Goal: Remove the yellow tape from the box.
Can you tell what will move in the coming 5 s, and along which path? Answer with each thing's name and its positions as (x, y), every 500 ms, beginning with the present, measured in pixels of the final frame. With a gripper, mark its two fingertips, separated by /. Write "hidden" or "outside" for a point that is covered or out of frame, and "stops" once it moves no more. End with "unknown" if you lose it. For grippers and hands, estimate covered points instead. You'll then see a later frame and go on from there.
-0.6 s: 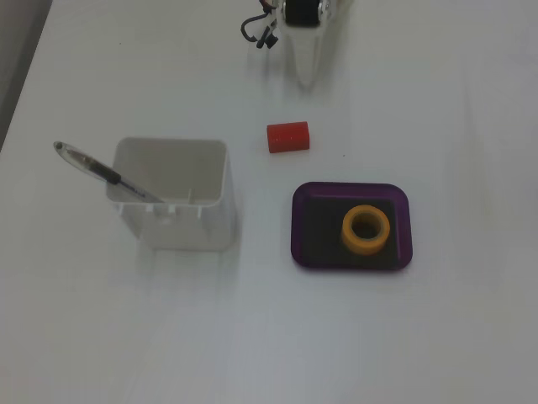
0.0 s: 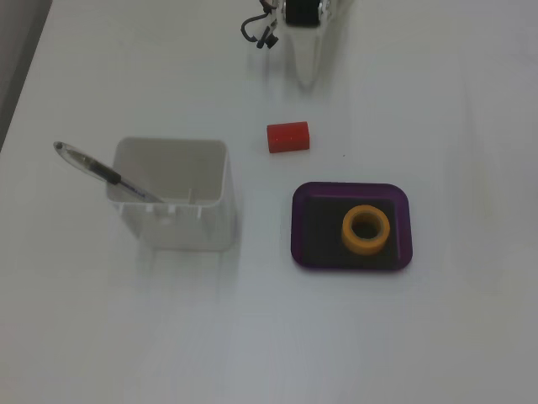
yellow tape roll: (366, 230) (366, 230) (366, 230) (366, 230) (367, 228) (368, 224) (369, 221) (365, 169) (350, 128) (349, 125) (360, 128)
gripper: (305, 74)/(305, 74) (303, 71)/(303, 72) (300, 63)/(301, 65) (355, 126)/(363, 136) (365, 190)/(372, 201) (366, 205)/(374, 216) (367, 208)/(368, 209) (380, 163)/(381, 163) (351, 110)/(351, 111) (372, 108)/(372, 108) (383, 105)/(383, 106)

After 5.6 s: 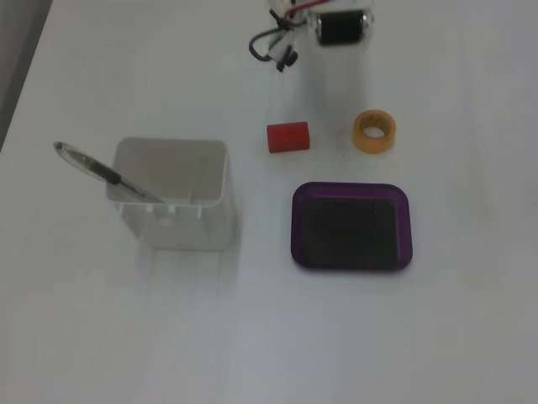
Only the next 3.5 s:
gripper: (338, 99)/(340, 105) (314, 15)/(315, 14) (311, 80)/(311, 83) (312, 86)/(311, 89) (312, 84)/(312, 85) stops

